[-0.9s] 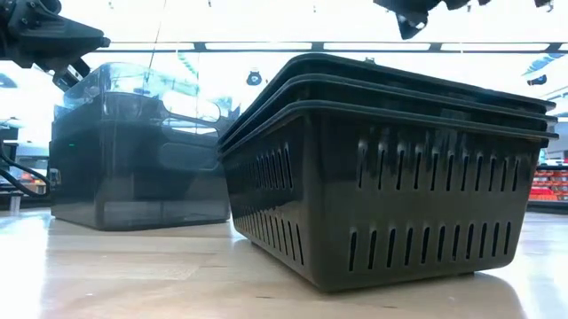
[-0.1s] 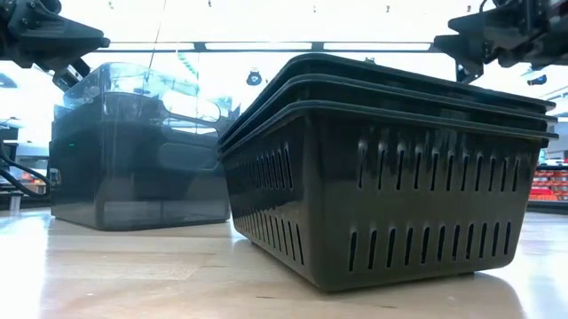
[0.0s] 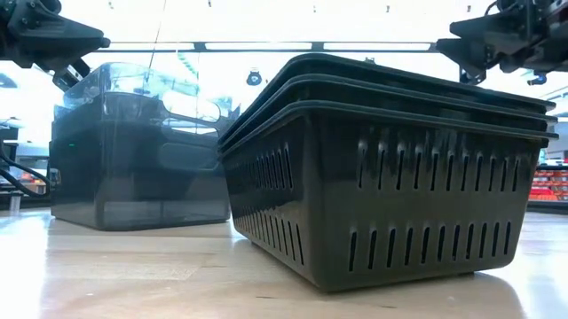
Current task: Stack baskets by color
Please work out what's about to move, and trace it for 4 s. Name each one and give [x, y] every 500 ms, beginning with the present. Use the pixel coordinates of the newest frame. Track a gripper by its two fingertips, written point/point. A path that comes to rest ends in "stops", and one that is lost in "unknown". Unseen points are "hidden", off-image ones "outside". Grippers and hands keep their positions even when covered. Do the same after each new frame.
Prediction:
robot's left gripper: [105, 36]/[102, 32] [111, 38]/[108, 34] [90, 1]/outside [106, 13]/[101, 10] stops

